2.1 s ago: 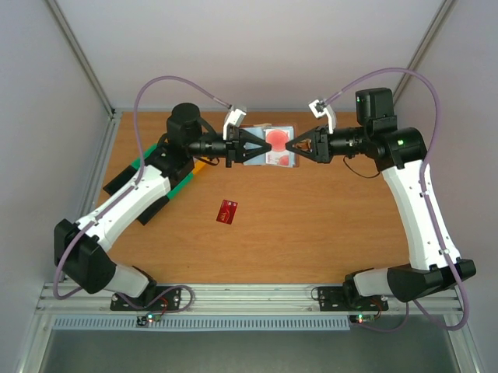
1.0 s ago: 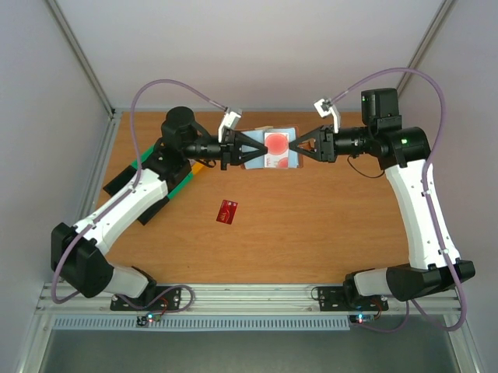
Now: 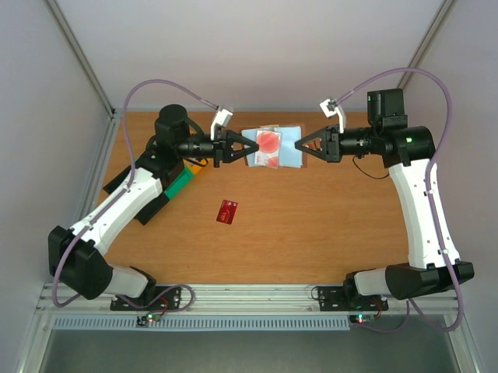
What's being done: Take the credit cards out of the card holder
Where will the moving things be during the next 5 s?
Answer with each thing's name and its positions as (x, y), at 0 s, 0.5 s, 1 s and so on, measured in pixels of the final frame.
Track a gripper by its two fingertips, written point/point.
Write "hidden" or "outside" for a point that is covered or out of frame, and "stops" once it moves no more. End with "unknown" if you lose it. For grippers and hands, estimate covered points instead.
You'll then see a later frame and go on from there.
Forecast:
brown card holder with blue sleeves: (273, 146) (272, 143) (269, 144) (270, 145) (279, 142) (285, 140) (286, 140) (286, 141) (286, 142) (286, 142) (279, 145)
white card with red circles: (268, 148) (266, 146) (276, 145) (276, 147) (265, 139) (195, 126) (166, 149) (163, 166) (162, 167) (157, 166) hidden
robot's left gripper: (256, 146)/(256, 146) (254, 144)/(254, 144) (266, 144)/(266, 144) (267, 143)/(268, 145) (257, 136)/(257, 136) (190, 124)/(190, 124) (161, 149)/(162, 149) (161, 163)/(161, 163) (160, 164)/(160, 164) (148, 141)/(161, 152) (176, 116)/(193, 129)
robot's right gripper: (297, 145)/(298, 143) (295, 142)/(296, 141) (288, 141)/(290, 137) (289, 140)/(289, 139) (297, 137)/(298, 136) (305, 135)/(306, 134) stops

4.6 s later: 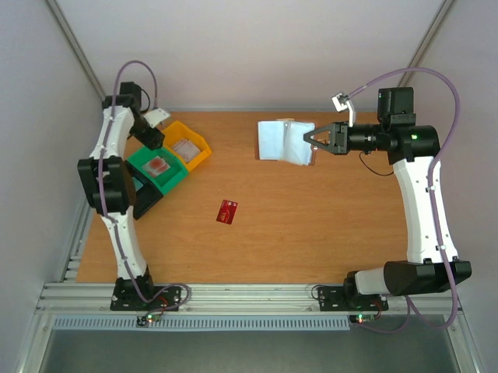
brown card holder with blue sleeves: (286, 142) (278, 146) (272, 149) (273, 146) (274, 147) (274, 143) (276, 156) (284, 183) (285, 194) (287, 198) (288, 202)
robot's left gripper: (147, 136)/(161, 147) (189, 121)/(204, 135) (250, 134)/(256, 146) (258, 137)/(258, 137) (260, 140)/(261, 140) (262, 136)/(262, 137) (260, 141)/(260, 141) (230, 153)/(253, 157) (203, 162)/(229, 167) (161, 145)/(190, 146) (143, 166)/(173, 166)
robot's right gripper: (305, 137)/(306, 136) (303, 138)/(304, 137) (289, 145)/(290, 143) (295, 148)/(299, 140) (285, 152)/(291, 141) (276, 153)/(287, 138) (277, 147)/(287, 140) (293, 175)/(294, 175) (288, 193)/(298, 196) (352, 161)/(374, 174) (349, 170)/(380, 171)

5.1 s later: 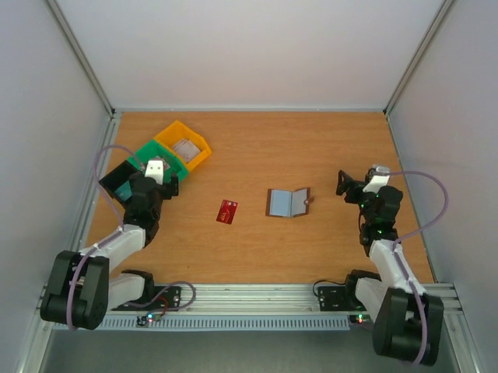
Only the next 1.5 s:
robot's right gripper: (339, 175)/(369, 172) (325, 182)/(352, 176) (328, 173)/(355, 167) (327, 175)/(355, 169)

